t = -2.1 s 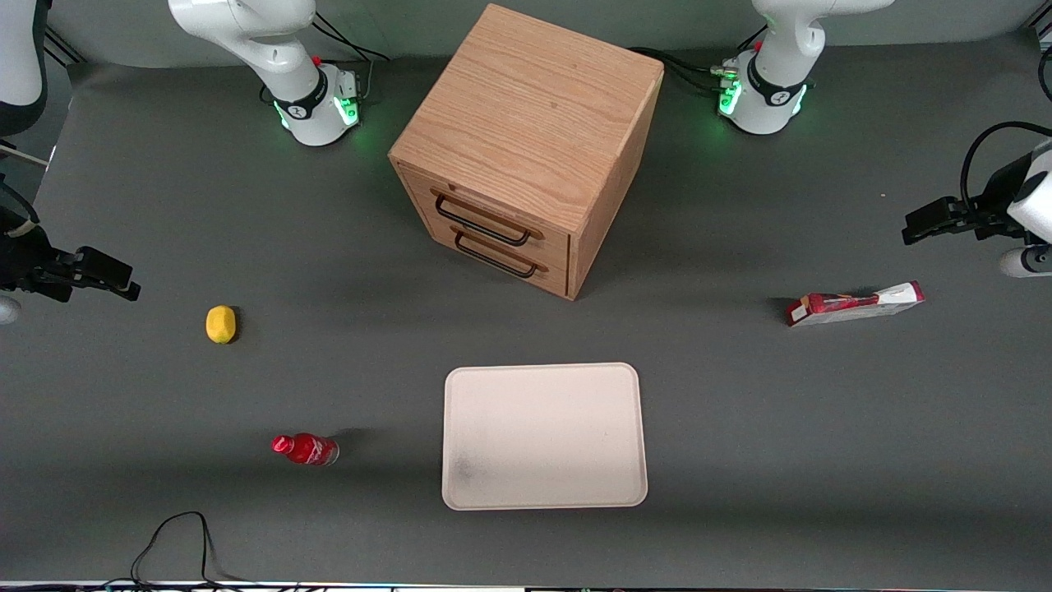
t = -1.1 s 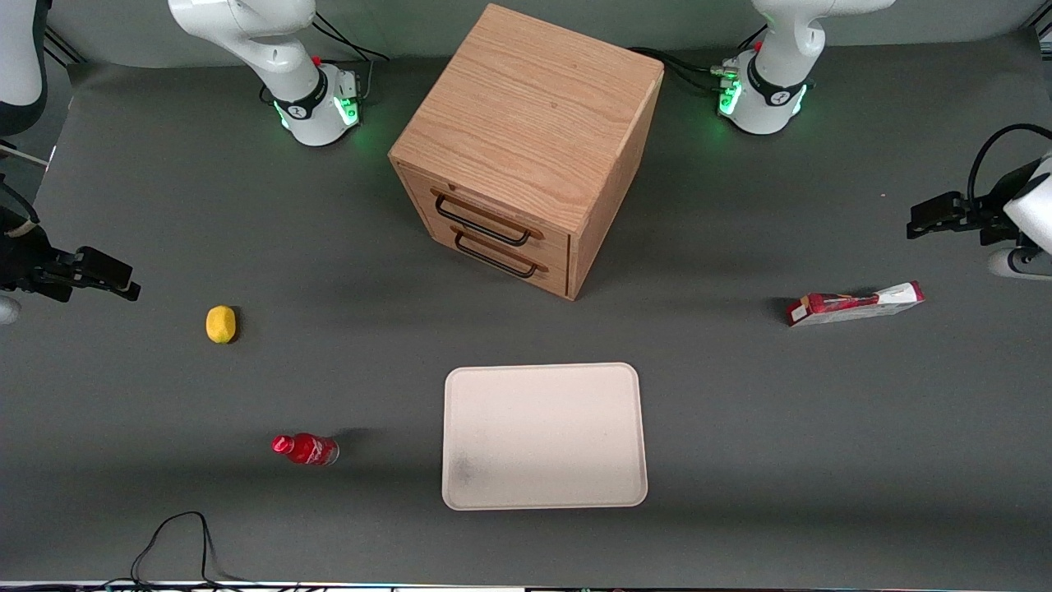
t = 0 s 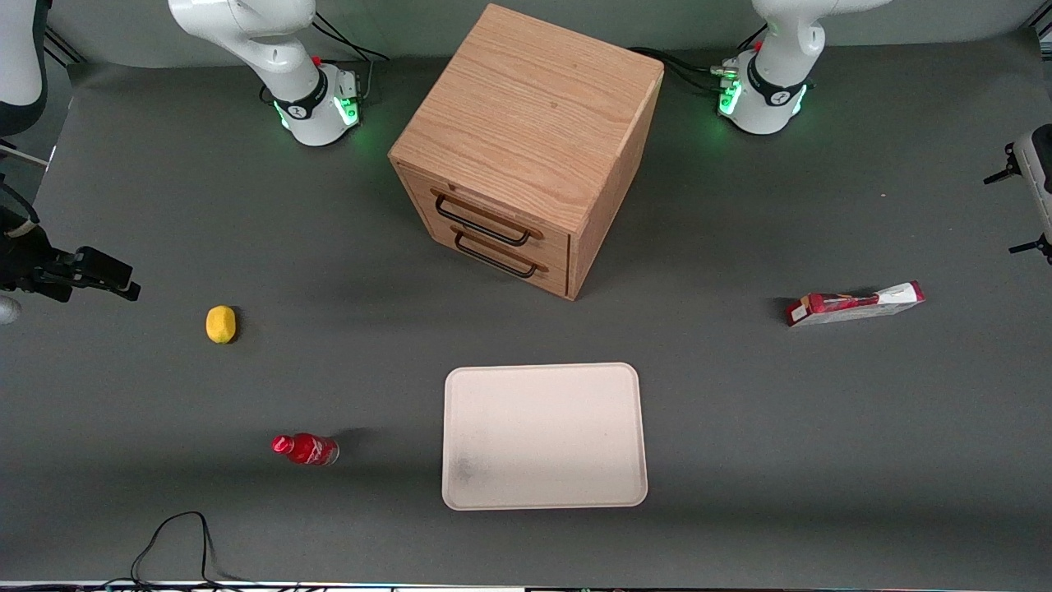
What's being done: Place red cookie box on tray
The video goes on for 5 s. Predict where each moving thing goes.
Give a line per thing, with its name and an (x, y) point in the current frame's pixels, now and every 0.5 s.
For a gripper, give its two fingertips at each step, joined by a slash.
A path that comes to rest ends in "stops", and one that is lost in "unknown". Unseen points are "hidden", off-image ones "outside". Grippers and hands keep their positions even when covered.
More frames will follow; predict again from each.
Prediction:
red cookie box: (855, 304) (855, 304) (855, 304) (855, 304) (855, 304) (855, 304) (856, 307) (867, 310) (896, 312) (879, 323) (844, 339)
gripper: (991, 184)/(1015, 247) (959, 210)/(977, 267) (912, 243)/(928, 294) (880, 266)/(893, 311) (867, 284)/(875, 327) (864, 293)/(869, 326) (869, 307)/(870, 309) (870, 306)/(870, 307) (925, 302)/(925, 304) (967, 294)/(969, 296) (875, 320)/(878, 321)

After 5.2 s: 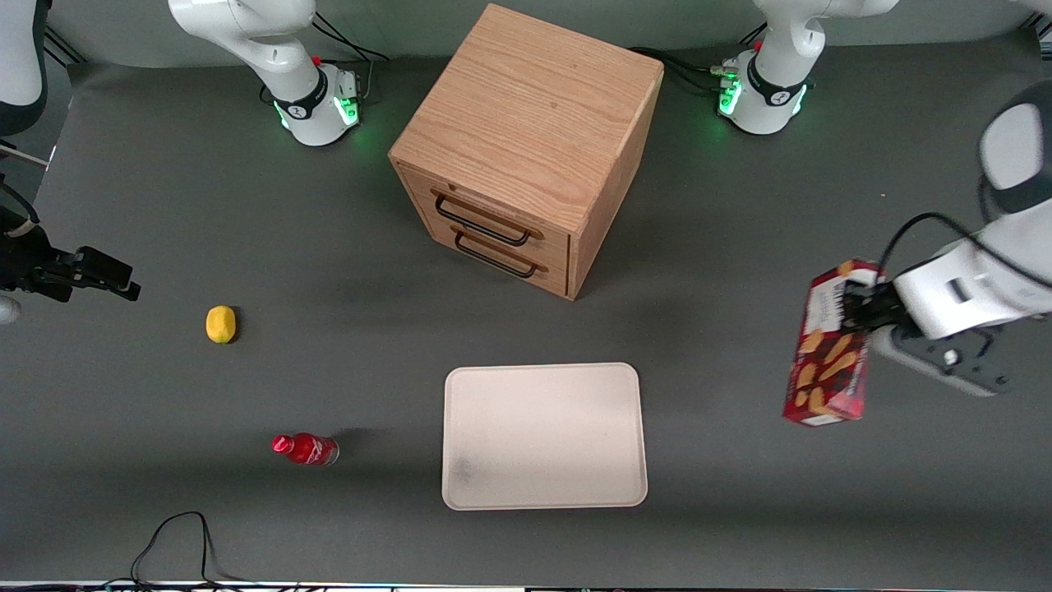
red cookie box: (832, 344) (712, 422) (646, 438) (621, 427) (624, 430) stops
gripper: (826, 337)/(828, 338) (695, 426)/(697, 427) (644, 428)/(646, 428) (620, 418)/(622, 418) (622, 422)/(623, 422) (626, 427)/(628, 427) (613, 429)/(650, 428) (670, 403)/(723, 402) (800, 325)/(859, 326) (883, 236)/(946, 238) (894, 225)/(961, 226)

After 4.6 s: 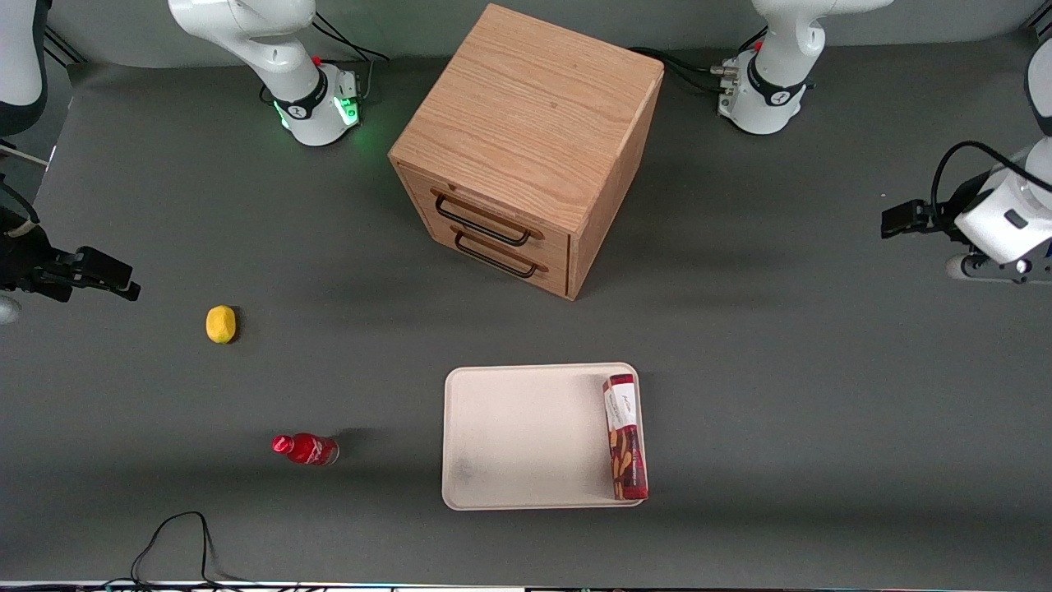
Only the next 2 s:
gripper: (886, 231)/(951, 233) (895, 225)/(962, 227) (899, 233)/(963, 232) (899, 234)/(963, 232) (923, 232)/(988, 226)

